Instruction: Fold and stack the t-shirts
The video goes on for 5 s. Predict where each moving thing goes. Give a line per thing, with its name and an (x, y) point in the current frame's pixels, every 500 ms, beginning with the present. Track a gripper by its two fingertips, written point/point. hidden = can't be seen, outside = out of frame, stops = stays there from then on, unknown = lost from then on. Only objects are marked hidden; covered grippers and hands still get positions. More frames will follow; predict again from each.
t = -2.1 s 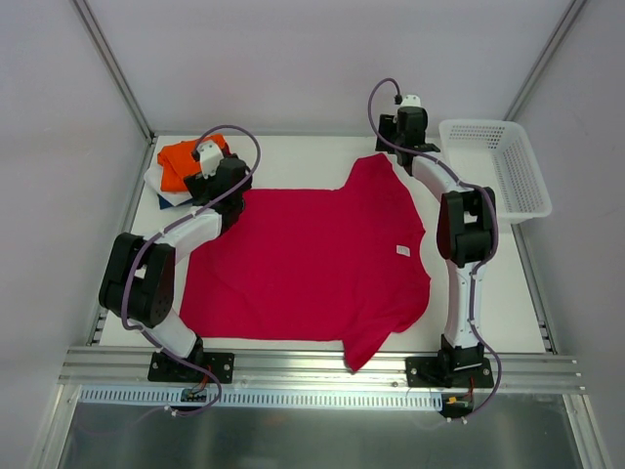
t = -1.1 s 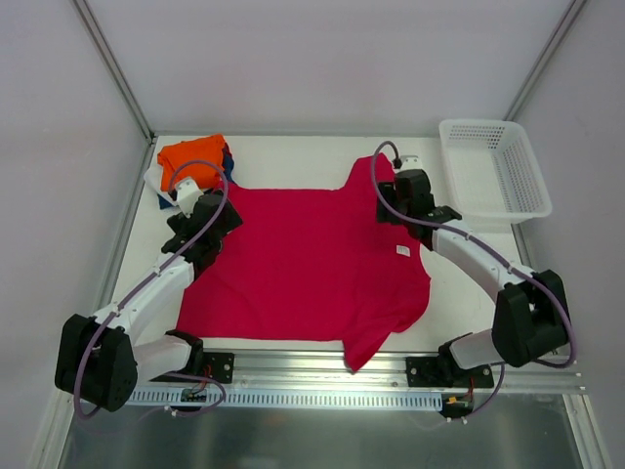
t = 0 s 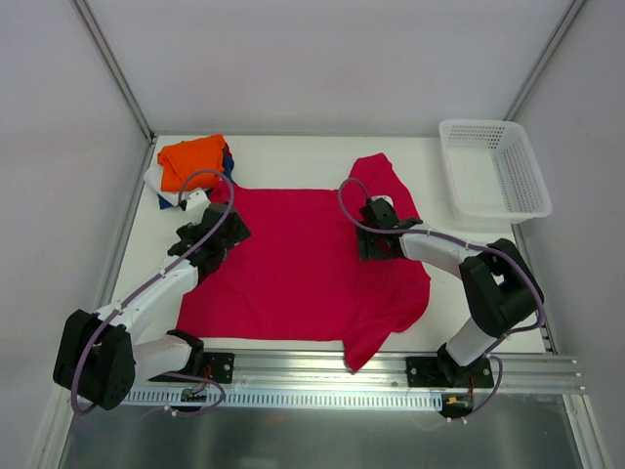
red t-shirt: (310, 262) (310, 262) (318, 261) (338, 263) stops
robot's left gripper: (208, 244)/(238, 227) (208, 242)/(238, 225) (207, 242)/(237, 225) (206, 242)/(237, 225) (208, 242)/(238, 225) (217, 255)/(247, 240) (222, 285)/(254, 271) (198, 303)/(229, 284) (205, 261)/(238, 246) (215, 218)/(246, 207) (230, 193)/(246, 189)
robot's right gripper: (365, 255)/(387, 253) (364, 258)/(387, 256) (375, 257)/(398, 257) (397, 259)/(420, 262) (402, 258)/(425, 261) (398, 258)/(423, 260) (405, 276)/(431, 277) (400, 272)/(426, 272) (393, 253)/(419, 254) (382, 188)/(407, 190) (382, 181)/(407, 183)

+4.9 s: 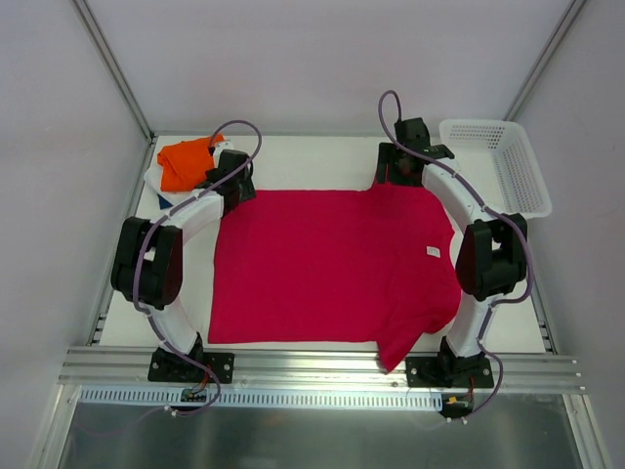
robot's left gripper: (228, 196)/(245, 191) (226, 186)/(242, 182) (227, 182)/(240, 179) (227, 189)/(238, 186) (229, 190)/(238, 187) (234, 189)/(235, 189) stops
robot's right gripper: (382, 181)/(406, 183) (382, 182)/(406, 183) (381, 183)/(405, 184) (381, 185)/(405, 187) (383, 185)/(407, 187) (383, 184)/(407, 186) (390, 171)/(415, 173) (395, 164)/(416, 169) (395, 154)/(413, 163) (402, 161)/(422, 167) (399, 165)/(416, 166)

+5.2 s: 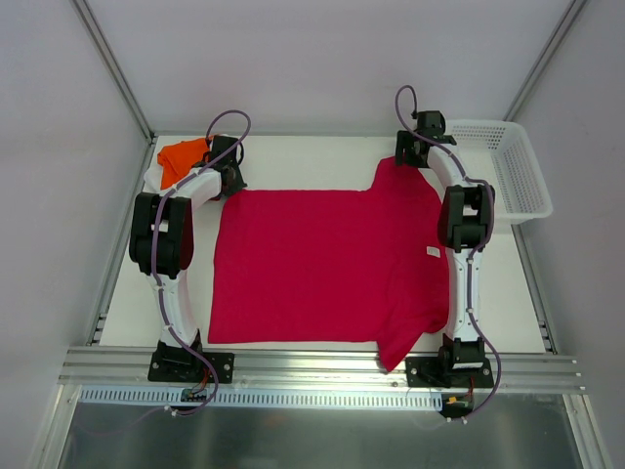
red t-shirt: (340, 263) (340, 263) (340, 263) (340, 263) (340, 263) (339, 265) (338, 268) (337, 275) (337, 282) (337, 286) (337, 287)
robot's left gripper: (236, 189)/(236, 189) (236, 189)/(236, 189) (234, 189)/(234, 189) (234, 189)/(234, 189) (234, 189)/(234, 189) (232, 194)/(233, 193) (226, 199)/(226, 198) (219, 209)/(220, 209) (217, 221)/(217, 221) (215, 233)/(215, 232) (213, 240)/(214, 239)
robot's right gripper: (398, 165)/(418, 166) (399, 165)/(421, 166) (399, 166)/(419, 169) (407, 169)/(412, 170) (410, 170)/(410, 170) (414, 167)/(414, 167) (414, 180)/(414, 180) (431, 196)/(431, 196) (435, 223)/(435, 223) (441, 232)/(441, 232) (441, 248)/(441, 248)

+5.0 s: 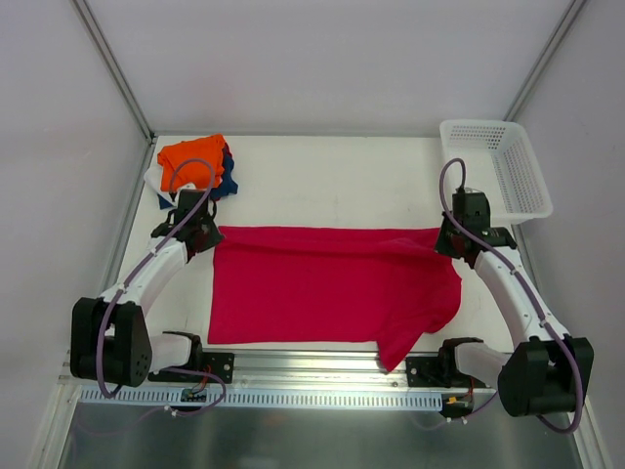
red t-shirt: (337, 287) (337, 288) (337, 289) (337, 289) (337, 289) (337, 289) (337, 289) (335, 285) (334, 281) (335, 279) (335, 269)
robot's left gripper: (214, 239)/(214, 239) (212, 246)/(213, 246) (208, 251)/(217, 247) (201, 255)/(224, 244) (209, 256)/(229, 247) (216, 264)/(238, 255) (220, 263)/(243, 254) (222, 256)/(245, 248) (225, 250)/(247, 242) (226, 246)/(249, 238) (228, 238)/(251, 231)
robot's right gripper: (441, 248)/(441, 248) (441, 255)/(441, 255) (440, 258)/(443, 259) (439, 258)/(446, 260) (420, 260)/(426, 261) (405, 268)/(412, 269) (388, 277)/(399, 278) (383, 267)/(394, 267) (377, 255)/(388, 255) (376, 251)/(388, 251) (373, 237)/(385, 237)

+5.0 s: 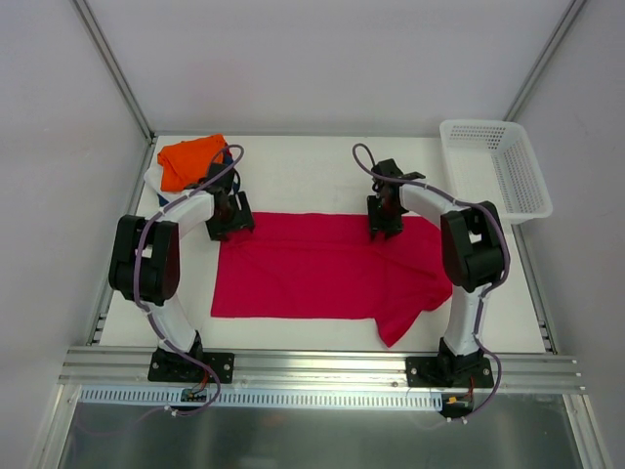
red t-shirt: (335, 269) (334, 262) (334, 256) stops
robot's left gripper: (228, 238)/(251, 231) (230, 230)/(253, 222) (228, 226)/(254, 219) (223, 232)/(254, 222) (230, 267)/(261, 259) (228, 285)/(259, 276) stops
robot's right gripper: (373, 237)/(385, 237) (368, 222)/(380, 222) (371, 217)/(383, 218) (391, 217)/(412, 218) (425, 255)/(431, 256) (430, 278)/(432, 279) (416, 289)/(420, 290) (414, 297)/(417, 298) (416, 297)/(424, 299) (415, 283)/(423, 285) (425, 270)/(434, 272)

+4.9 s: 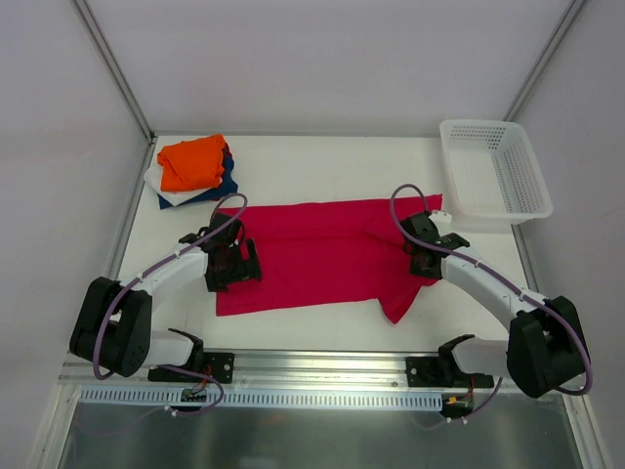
robot's left gripper: (228, 288)/(259, 279) (227, 288)/(258, 279) (227, 288)/(258, 279) (227, 288)/(258, 278) (227, 288)/(259, 278) (227, 288)/(258, 278) (227, 287)/(258, 278) (224, 295)/(255, 284) (213, 304)/(241, 288) (207, 320)/(233, 304) (214, 315)/(226, 308)
robot's right gripper: (423, 269)/(432, 271) (423, 282)/(429, 283) (418, 288)/(424, 289) (411, 286)/(417, 287) (409, 286)/(414, 286) (401, 288)/(410, 290) (398, 290)/(398, 290) stops

